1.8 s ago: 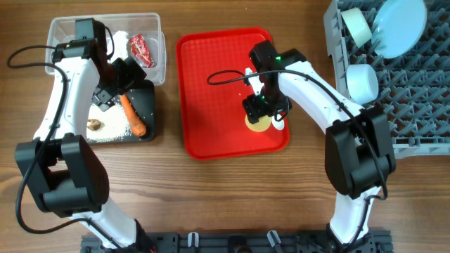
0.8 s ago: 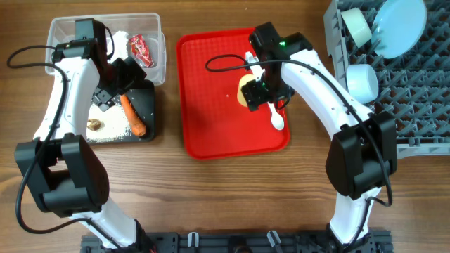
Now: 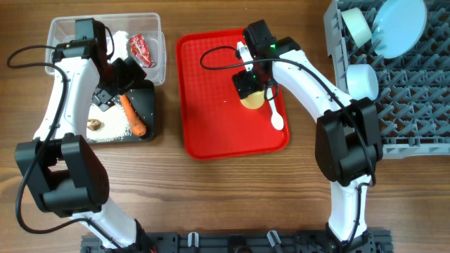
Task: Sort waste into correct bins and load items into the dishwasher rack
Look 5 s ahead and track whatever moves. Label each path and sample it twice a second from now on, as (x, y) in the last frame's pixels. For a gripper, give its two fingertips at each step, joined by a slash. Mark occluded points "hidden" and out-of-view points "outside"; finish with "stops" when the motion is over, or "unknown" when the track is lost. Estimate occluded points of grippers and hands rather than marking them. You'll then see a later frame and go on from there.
yellow cup: (254, 96) (259, 108) (259, 108) (258, 109) (243, 77) (231, 49) (231, 43) stops
robot's right gripper: (239, 91)/(262, 82) (244, 95)/(262, 87) (247, 107)/(270, 98) (249, 111)/(267, 104) (251, 112)/(270, 105) (251, 104)/(268, 97) (247, 101)/(268, 93) (223, 54)/(253, 44) (215, 45)/(242, 36) (218, 45)/(245, 37) (222, 41)/(240, 37)

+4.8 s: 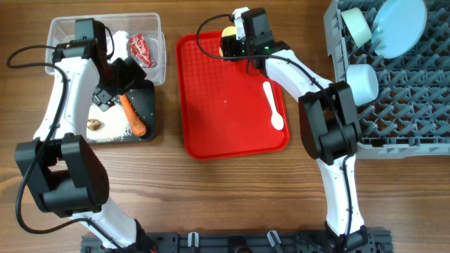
yellow cup: (231, 42) (229, 38) (233, 44) (231, 44) (232, 44) (235, 49) (242, 60) (242, 60) (240, 61) (240, 63) (245, 64)
robot's right gripper: (221, 44)/(241, 39) (224, 46)/(242, 42) (225, 33)/(246, 28) (217, 31)/(246, 25) (222, 36)/(240, 32) (224, 40)/(242, 36) (229, 41)/(246, 38) (226, 51)/(252, 46) (232, 53)/(249, 50) (232, 53)/(249, 50) (235, 55)/(253, 51)

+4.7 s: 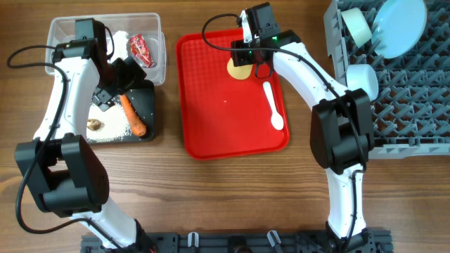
yellow cup: (241, 65) (248, 63) (268, 60) (344, 81) (418, 106) (397, 126) (402, 122) (407, 119) (409, 120) (401, 120) (393, 124)
robot's right gripper: (233, 54)/(250, 52) (238, 49)/(256, 46) (259, 44)/(281, 40) (350, 48)/(376, 51) (426, 83)/(448, 97) (400, 106)/(419, 120) (400, 105)/(419, 120) (414, 98)/(435, 113) (416, 98)/(437, 113) (405, 99)/(428, 114) (398, 95)/(423, 113)

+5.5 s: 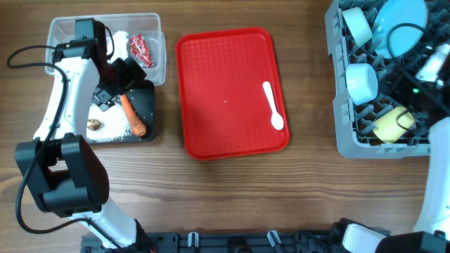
white plastic spoon: (274, 106) (274, 106) (274, 106) (273, 106) (272, 106) (270, 105) (312, 86) (372, 77) (414, 91) (411, 101) hidden
robot's right gripper: (380, 77)/(406, 92) (283, 75)/(308, 74) (263, 101)/(282, 99) (258, 104)/(276, 102) (265, 109)/(273, 108) (269, 110)/(269, 110) (275, 94)/(275, 94) (387, 68)/(388, 69) (415, 81)/(416, 85) (414, 52)/(430, 86) (364, 75)/(393, 96)

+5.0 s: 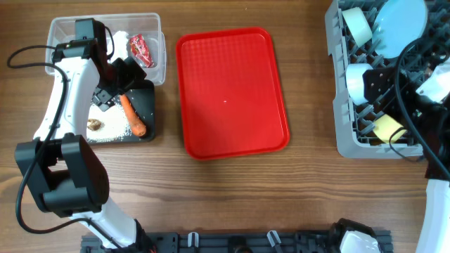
robot's left gripper: (116, 102)/(142, 80) (115, 102)/(142, 80) (115, 102)/(142, 80) (115, 102)/(142, 80) (115, 102)/(142, 80) (115, 102)/(142, 80) (103, 54)/(133, 34) (94, 105)/(126, 91) (104, 137)/(134, 127) (103, 140)/(134, 130) (102, 140)/(133, 130)
robot's right gripper: (364, 75)/(393, 96) (358, 74)/(394, 85) (313, 124)/(347, 120) (304, 135)/(340, 127) stops

